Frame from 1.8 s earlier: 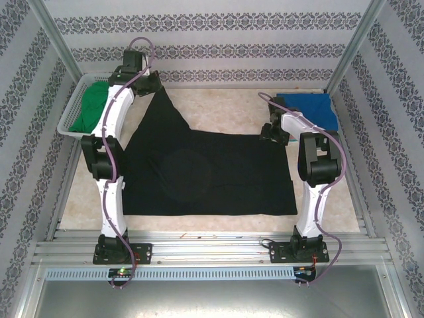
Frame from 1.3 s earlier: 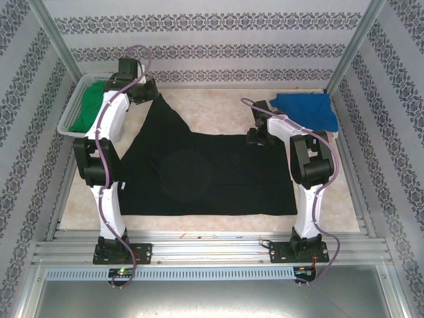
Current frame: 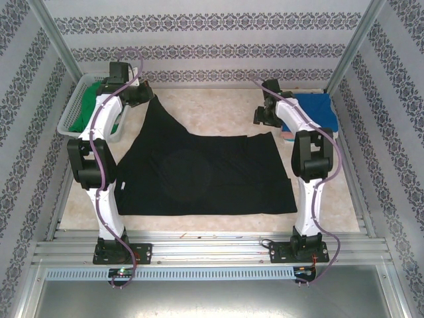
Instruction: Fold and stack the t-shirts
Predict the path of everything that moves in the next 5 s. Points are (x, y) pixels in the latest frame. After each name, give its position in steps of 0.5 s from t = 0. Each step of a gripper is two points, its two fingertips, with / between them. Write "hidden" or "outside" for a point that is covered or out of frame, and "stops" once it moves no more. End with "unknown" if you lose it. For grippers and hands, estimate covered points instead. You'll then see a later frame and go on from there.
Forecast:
black t-shirt: (198, 168) (198, 168) (198, 168) (199, 168) (202, 173) (202, 177) (202, 180) (202, 184) stops
robot's left gripper: (150, 95)/(151, 95) (152, 95)/(152, 95) (153, 95)/(153, 95) (149, 93)/(149, 93) (137, 113)/(137, 113) (133, 146)/(133, 146) (134, 162)/(134, 162) (135, 171)/(135, 171) (132, 170)/(132, 170) (130, 174)/(130, 174) (136, 179)/(136, 179)
robot's right gripper: (259, 122)/(272, 124) (262, 132)/(275, 134) (265, 134)/(268, 134) (279, 125)/(279, 125) (287, 140)/(287, 140) (286, 156)/(286, 156) (289, 163)/(289, 164) (289, 170)/(290, 170) (291, 167)/(292, 167) (293, 176)/(294, 176) (292, 170)/(298, 173)

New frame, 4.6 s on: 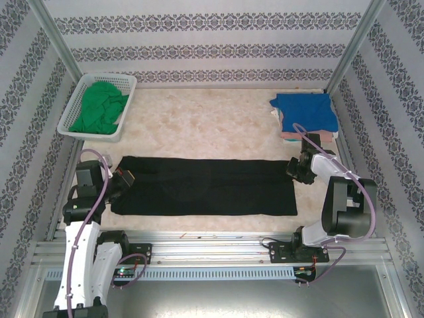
robot's left gripper: (131, 176)/(131, 176) (136, 179)/(136, 179) (135, 182)/(135, 182) (136, 183)/(136, 183) (136, 181)/(136, 181) (135, 182)/(135, 182) (136, 181)/(136, 181) (144, 181)/(144, 181) (132, 176)/(142, 171) (155, 180)/(165, 177) (170, 176)/(170, 176)
robot's right gripper: (293, 176)/(294, 177) (290, 168)/(296, 171) (280, 170)/(287, 172) (283, 162)/(291, 164) (288, 158)/(288, 158) (291, 159)/(294, 161) (277, 157)/(285, 160) (273, 162)/(283, 166) (223, 161)/(233, 161) (251, 169)/(262, 171) (261, 173)/(271, 175)

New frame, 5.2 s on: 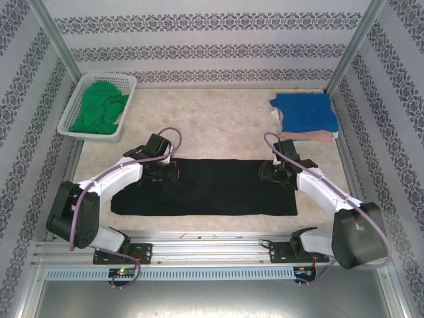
black t-shirt: (203, 187) (203, 187) (203, 187) (203, 187) (203, 187) (203, 187) (203, 187) (203, 187) (229, 172) (222, 166) (222, 166)
robot's left gripper: (176, 176)/(176, 176) (183, 195)/(184, 195) (195, 204)/(199, 205) (174, 184)/(184, 184) (155, 204)/(168, 201) (162, 201)/(169, 199) (166, 213)/(173, 212) (158, 185)/(170, 182) (184, 143)/(194, 141) (194, 123)/(206, 121) (194, 128)/(204, 126)
robot's right gripper: (263, 173)/(273, 175) (261, 174)/(271, 176) (261, 173)/(271, 176) (254, 174)/(265, 176) (258, 178)/(269, 180) (253, 170)/(265, 172) (251, 168)/(264, 171) (250, 170)/(262, 172) (250, 184)/(264, 186) (240, 186)/(255, 187) (239, 190)/(253, 190)

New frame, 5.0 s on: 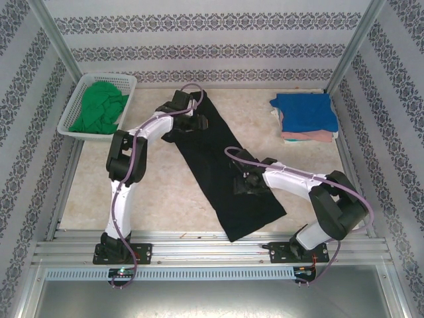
robot's left gripper: (194, 128)/(204, 126) (211, 122)/(219, 120) (216, 115)/(228, 114) (203, 108)/(217, 109) (175, 165)/(189, 166) (172, 182)/(186, 181) (172, 201)/(185, 200) (172, 218)/(184, 217) (177, 223)/(190, 223) (181, 223)/(192, 223) (189, 228)/(202, 229)
robot's right gripper: (239, 189)/(253, 190) (215, 201)/(228, 199) (211, 190)/(226, 188) (240, 201)/(258, 201) (243, 220)/(256, 221) (244, 228)/(256, 229) (245, 221)/(258, 223) (243, 223)/(256, 225) (243, 226)/(254, 227) stops

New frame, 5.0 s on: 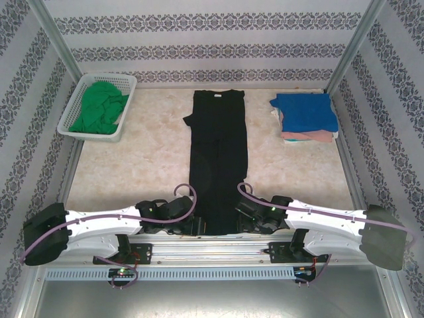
black t-shirt: (219, 163) (219, 163) (219, 164) (219, 165) (219, 165) (219, 165) (219, 165) (219, 155) (219, 140) (219, 137) (219, 134)
robot's left gripper: (189, 228)/(202, 229) (192, 229)/(203, 230) (183, 228)/(196, 229) (182, 229)/(193, 230) (188, 229)/(198, 230) (188, 231)/(200, 232) (191, 232)/(196, 232) (199, 205)/(199, 205) (197, 154)/(197, 154) (201, 127)/(201, 127) (198, 132)/(198, 132)
robot's right gripper: (242, 227)/(253, 228) (247, 228)/(252, 229) (246, 232)/(247, 232) (248, 234)/(249, 234) (248, 233)/(250, 233) (248, 232)/(250, 232) (249, 231)/(250, 231) (245, 204)/(246, 205) (247, 154)/(249, 155) (240, 130)/(241, 130) (243, 133)/(243, 133)

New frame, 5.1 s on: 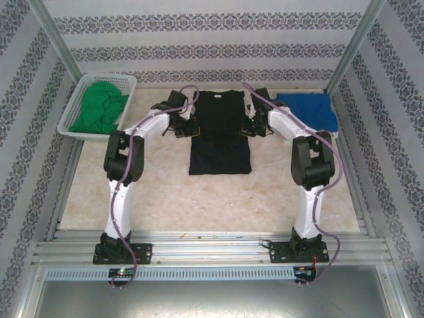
black t-shirt: (219, 133) (219, 138) (219, 143) (219, 148) (219, 141) (219, 135) (219, 133) (219, 133) (219, 133) (219, 135) (218, 138)
robot's left gripper: (197, 134)/(197, 134) (191, 157)/(191, 157) (190, 180)/(190, 180) (188, 196)/(189, 196) (198, 161)/(198, 161) (197, 137)/(197, 137) (195, 133)/(195, 132) (190, 118)/(197, 116) (202, 138)/(208, 137) (199, 132)/(204, 132) (185, 139)/(190, 138)
robot's right gripper: (243, 134)/(243, 134) (243, 163)/(243, 163) (252, 182)/(252, 183) (253, 190)/(253, 190) (251, 164)/(251, 164) (242, 134)/(243, 134) (242, 134)/(243, 134) (238, 124)/(244, 126) (231, 129)/(236, 131) (230, 137)/(236, 138) (219, 173)/(225, 173)

